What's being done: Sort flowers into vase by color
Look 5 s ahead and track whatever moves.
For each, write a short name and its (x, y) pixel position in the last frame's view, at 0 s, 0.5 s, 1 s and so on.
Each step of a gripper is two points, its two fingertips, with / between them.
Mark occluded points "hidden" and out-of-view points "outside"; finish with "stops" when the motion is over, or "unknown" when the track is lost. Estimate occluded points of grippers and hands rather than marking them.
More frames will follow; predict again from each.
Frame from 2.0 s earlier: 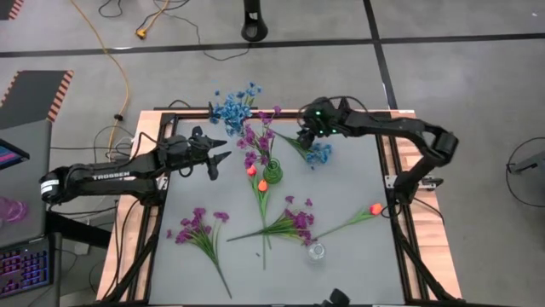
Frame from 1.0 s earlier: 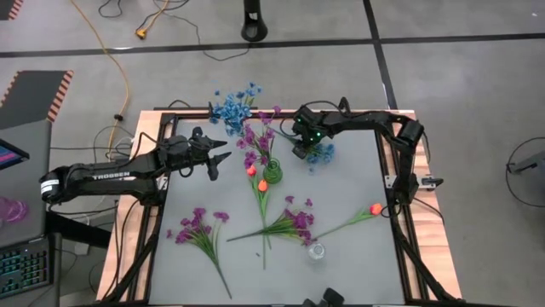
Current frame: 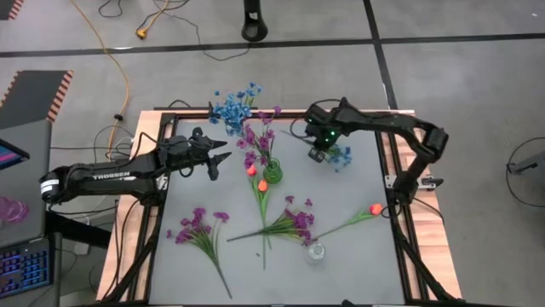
blue flower bunch: (322, 151) (323, 163) (322, 180) (313, 191) (304, 202) (294, 213) (285, 224) (284, 223) (284, 223) (285, 221) (284, 217)
robot's left gripper: (227, 144)/(231, 152) (232, 154)/(234, 162) (235, 168)/(235, 178) (234, 193)/(233, 202) (244, 202)/(243, 209) (266, 215)/(265, 219) (278, 227)/(280, 230) stops
robot's right gripper: (317, 149)/(318, 148) (319, 160)/(320, 159) (320, 183)/(320, 181) (310, 195)/(310, 194) (295, 205)/(294, 204) (289, 218)/(288, 217) (281, 226)/(280, 226) (279, 225)/(278, 224) (277, 222)/(276, 221) (280, 223)/(278, 222) (277, 219)/(276, 218)

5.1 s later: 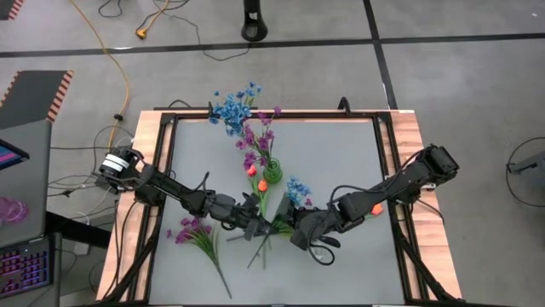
blue flower bunch: (284, 217) (284, 217) (282, 214) (271, 203) (247, 179) (221, 156) (189, 133) (188, 114) (208, 103) (221, 106) (227, 110)
robot's left gripper: (279, 230)/(279, 232) (278, 231)/(278, 232) (279, 230)/(279, 230) (274, 222)/(274, 222) (254, 203)/(254, 203) (224, 168)/(224, 168) (204, 140)/(204, 140) (208, 121)/(208, 121) (221, 108)/(221, 108) (230, 107)/(231, 108) (236, 113)/(237, 114)
robot's right gripper: (277, 219)/(276, 218) (277, 220)/(274, 217) (281, 216)/(277, 210) (300, 201)/(299, 191) (322, 176)/(322, 165) (321, 165)/(323, 155) (315, 153)/(318, 145) (305, 145)/(307, 137) (303, 141)/(305, 133) stops

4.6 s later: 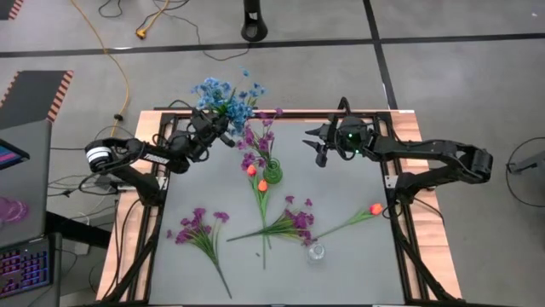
blue flower bunch: (223, 107) (227, 111) (229, 115) (227, 119) (224, 123) stops
robot's left gripper: (232, 108)/(232, 109) (236, 113)/(237, 114) (239, 119)/(240, 120) (237, 120)/(239, 122) (229, 124)/(234, 130) (226, 126)/(231, 132) (219, 142)/(223, 148) (226, 169)/(227, 176) (240, 193)/(240, 201) (260, 208)/(260, 217) (278, 225)/(277, 235)
robot's right gripper: (303, 141)/(305, 133) (303, 141)/(305, 133) (303, 141)/(305, 133) (303, 141)/(305, 133) (303, 141)/(305, 133) (303, 141)/(305, 133) (304, 141)/(307, 134) (304, 152)/(306, 144) (302, 164)/(303, 156) (302, 173)/(302, 164) (302, 180)/(302, 171)

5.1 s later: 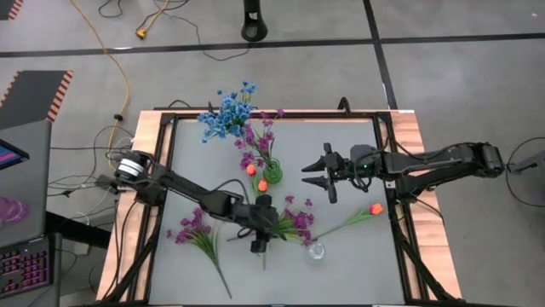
purple flower bunch: (278, 225) (278, 225) (278, 225) (278, 225) (279, 225) (283, 211) (285, 195) (287, 182) (288, 172) (290, 174) (291, 178)
robot's left gripper: (279, 224)/(278, 237) (277, 219)/(277, 233) (276, 219)/(277, 233) (275, 221)/(276, 232) (277, 226)/(277, 227) (283, 215)/(283, 215) (282, 197)/(282, 197) (283, 179)/(284, 179) (289, 173)/(289, 173) (290, 177)/(290, 177) (292, 181)/(292, 181)
robot's right gripper: (302, 180)/(302, 171) (302, 180)/(302, 171) (303, 181)/(302, 172) (303, 181)/(302, 172) (303, 181)/(302, 172) (308, 177)/(307, 168) (323, 169)/(322, 159) (320, 170)/(320, 161) (301, 179)/(299, 169) (296, 181)/(295, 170) (297, 182)/(295, 171)

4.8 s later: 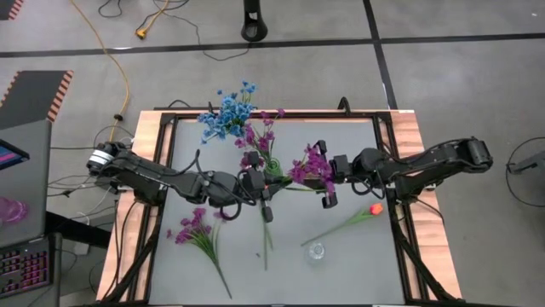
purple flower bunch: (290, 177) (291, 180) (291, 182) (295, 180) (295, 182) (299, 174) (303, 166) (307, 158) (303, 149) (294, 153) (288, 154)
robot's left gripper: (291, 180)/(291, 180) (292, 183)/(292, 183) (293, 186)/(293, 187) (297, 183)/(297, 183) (297, 183)/(297, 185) (294, 179)/(296, 188) (271, 175)/(273, 187) (254, 191)/(257, 199) (251, 196)/(254, 203) stops
robot's right gripper: (297, 181)/(295, 169) (298, 186)/(295, 175) (298, 188)/(296, 177) (297, 189)/(294, 178) (296, 185)/(295, 183) (296, 185)/(295, 184) (297, 185)/(296, 184) (298, 161)/(298, 160) (296, 148)/(296, 147) (287, 155)/(287, 153) (286, 159)/(287, 154)

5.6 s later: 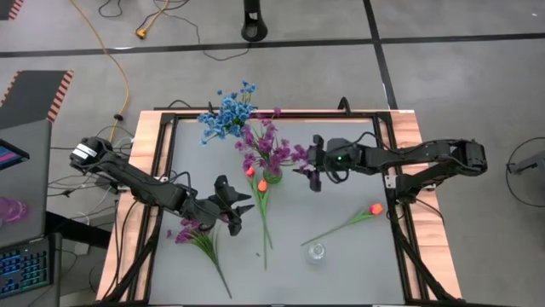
purple flower bunch: (204, 245) (204, 245) (204, 245) (204, 245) (204, 245) (204, 245) (205, 245) (213, 242) (233, 227) (250, 223) (255, 211)
robot's left gripper: (252, 198)/(254, 205) (232, 223)/(235, 228) (210, 248)/(216, 248) (205, 250)/(211, 249) (198, 254)/(210, 253) (202, 252)/(214, 251) (206, 249)/(214, 249) (213, 248)/(214, 248) (233, 235)/(233, 235) (249, 237)/(249, 237) (256, 217)/(256, 217)
robot's right gripper: (292, 170)/(294, 158) (303, 174)/(305, 162) (303, 174)/(305, 163) (303, 174)/(305, 163) (303, 174)/(305, 163) (303, 174)/(305, 163) (303, 174)/(305, 163) (303, 174)/(305, 163) (303, 174)/(305, 162) (303, 175)/(305, 163) (306, 190)/(306, 178)

